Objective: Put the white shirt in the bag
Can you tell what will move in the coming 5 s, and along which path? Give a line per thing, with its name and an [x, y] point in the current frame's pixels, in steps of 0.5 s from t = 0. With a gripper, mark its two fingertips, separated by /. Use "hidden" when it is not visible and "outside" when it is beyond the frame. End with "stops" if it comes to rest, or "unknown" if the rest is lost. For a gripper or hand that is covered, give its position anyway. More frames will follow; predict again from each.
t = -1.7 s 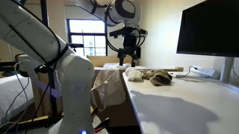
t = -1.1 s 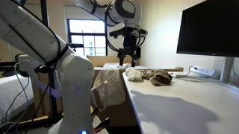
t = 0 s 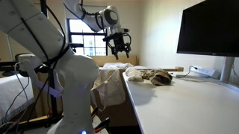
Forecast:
white shirt: [134, 74] [134, 74] [134, 74] [134, 74] [134, 74] [133, 74] [133, 74] [133, 74] [133, 75] [133, 71] [128, 66]
gripper: [128, 58]/[118, 60] [131, 57]/[122, 59] [137, 64]/[127, 65] [142, 66]/[131, 67] [139, 71]/[128, 71] [135, 73]/[125, 72] [139, 72]/[129, 73] [138, 74]/[129, 76] [136, 76]/[131, 77] [135, 71]/[132, 72] [131, 64]/[128, 66]

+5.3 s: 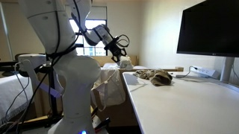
white shirt: [125, 63] [119, 60] [112, 64] [108, 67] [105, 67] [104, 66] [102, 68] [100, 69] [99, 69] [98, 70] [102, 70]
gripper: [127, 61]/[124, 63] [120, 55]/[118, 58] [114, 62]/[111, 64] [111, 65]/[108, 67] [108, 66]/[105, 68] [107, 66]/[103, 67] [105, 65]/[101, 66] [98, 66]/[94, 67] [94, 66]/[91, 67] [96, 67]/[93, 68] [100, 68]/[98, 69]

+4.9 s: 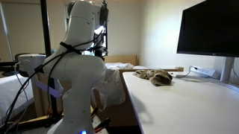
white shirt: [101, 70] [106, 71] [109, 72] [108, 74] [105, 76] [104, 76] [105, 76] [106, 76] [107, 77] [106, 86] [106, 90]
gripper: [99, 68]/[97, 69] [105, 68]/[103, 69] [109, 69]/[106, 70] [107, 72]/[104, 73] [103, 75]/[100, 76] [102, 73]/[99, 74] [102, 73]/[100, 74] [103, 73]/[101, 75] [104, 72]/[102, 74] [105, 71]/[101, 74] [106, 70]/[100, 74]

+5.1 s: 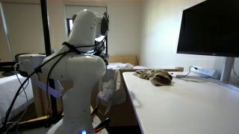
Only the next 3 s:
gripper: [106, 70]/[100, 74] [107, 68]/[101, 71] [112, 59]/[106, 62] [119, 53]/[113, 56] [127, 47]/[120, 50] [132, 49]/[123, 51] [131, 51]/[123, 52]

